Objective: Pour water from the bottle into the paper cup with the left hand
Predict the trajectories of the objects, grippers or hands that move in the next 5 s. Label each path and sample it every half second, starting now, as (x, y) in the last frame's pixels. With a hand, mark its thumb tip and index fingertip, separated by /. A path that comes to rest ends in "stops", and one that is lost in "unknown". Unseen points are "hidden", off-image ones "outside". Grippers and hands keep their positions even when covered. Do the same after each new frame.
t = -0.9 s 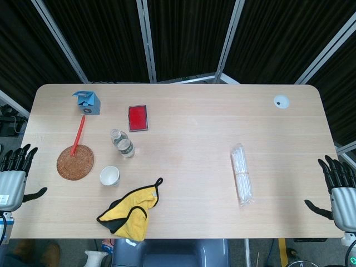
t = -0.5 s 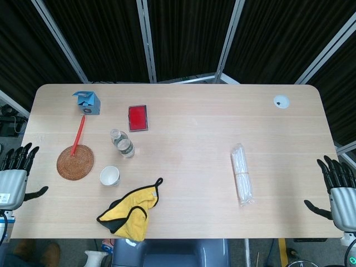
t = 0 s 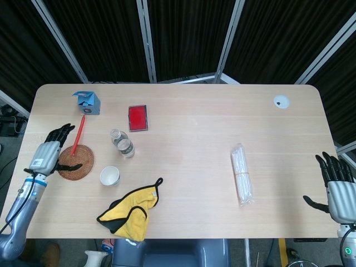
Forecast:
clear plastic water bottle: (123, 144) (123, 144) (123, 144) (125, 143) (125, 140) (103, 137) (75, 154) (80, 156) (81, 155) (80, 152) (78, 151)
left robot hand: (82, 165)/(75, 126) (107, 156)/(101, 121) (125, 151)/(120, 120) (135, 150)/(134, 130) (135, 143)/(135, 135) (112, 144)/(113, 133) (79, 164)/(84, 147) (83, 166)/(90, 152) (85, 166)/(93, 153) (83, 165)/(92, 149) (80, 164)/(91, 146)
right robot hand: (303, 196)/(316, 155) (305, 194)/(318, 154) (305, 193)/(318, 152) (306, 192)/(320, 152) (307, 192)/(320, 152) (306, 194)/(319, 153) (306, 195)/(319, 155) (308, 194)/(322, 154) (310, 194)/(324, 154) stops

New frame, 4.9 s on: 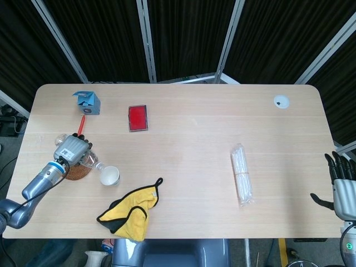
clear plastic water bottle: (78, 151) (78, 151) (78, 150) (79, 150) (80, 150) (84, 147) (96, 140) (113, 138) (119, 144) (121, 145) (122, 145)
left robot hand: (80, 164)/(91, 146) (81, 164)/(92, 145) (81, 164)/(93, 145) (82, 163)/(94, 145) (82, 162)/(94, 145) (88, 157)/(95, 141) (106, 146)/(106, 135) (123, 141)/(123, 135) (128, 148)/(126, 129) (124, 153)/(118, 123) (96, 160)/(88, 123)

